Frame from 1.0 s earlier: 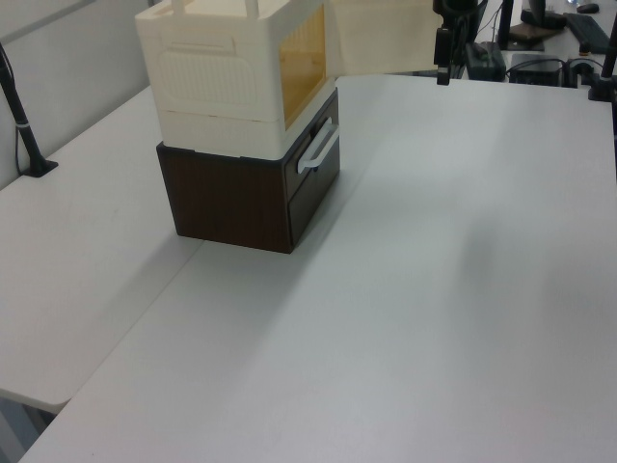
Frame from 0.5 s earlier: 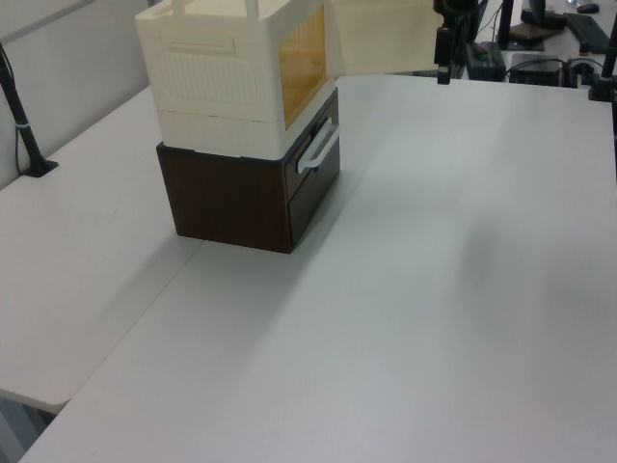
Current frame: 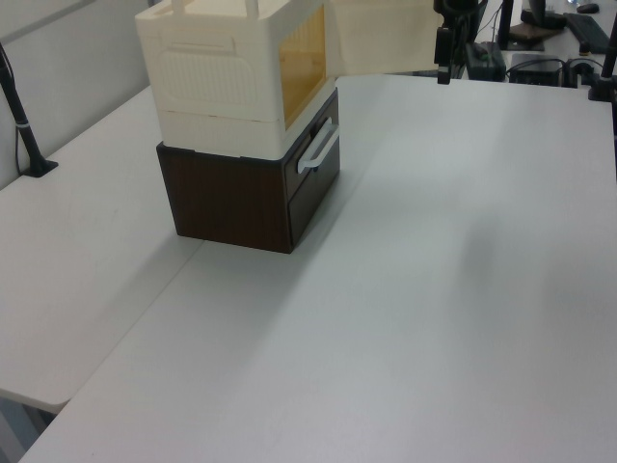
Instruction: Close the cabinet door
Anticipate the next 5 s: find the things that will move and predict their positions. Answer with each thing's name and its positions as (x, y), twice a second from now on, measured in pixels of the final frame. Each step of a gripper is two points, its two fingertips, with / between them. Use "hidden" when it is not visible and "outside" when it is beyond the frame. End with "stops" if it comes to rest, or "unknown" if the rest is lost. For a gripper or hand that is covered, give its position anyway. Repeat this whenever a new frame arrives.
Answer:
cream cabinet door with orange handle: (393, 34) (393, 34) (393, 34) (393, 34) (393, 34) (393, 34) (393, 34) (391, 38) (361, 55) (311, 65) (304, 64)
gripper: (456, 63)/(444, 83) (454, 70)/(446, 84) (450, 80)/(450, 80) (448, 68)/(448, 69) (452, 13)/(452, 14) outside outside outside (394, 10)/(394, 10) (368, 19)/(368, 19) (327, 34)/(327, 34)

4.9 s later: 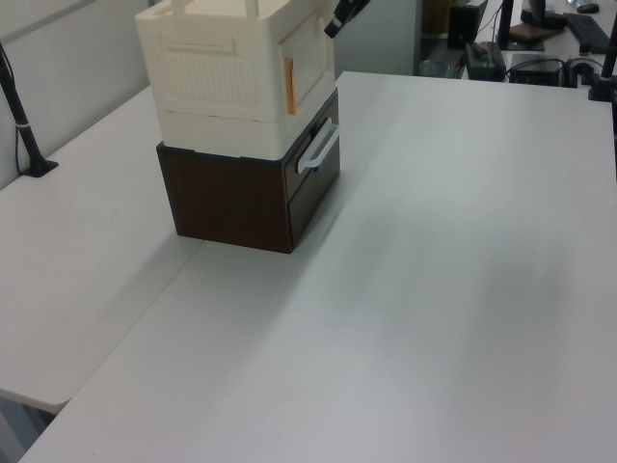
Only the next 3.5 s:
gripper: (329, 35)/(329, 35) (321, 29)/(320, 29) (320, 29)/(319, 29) (316, 24)/(316, 24) (344, 61)/(344, 61) (418, 72)/(418, 72) (436, 76)/(435, 80) (445, 61)/(434, 80)

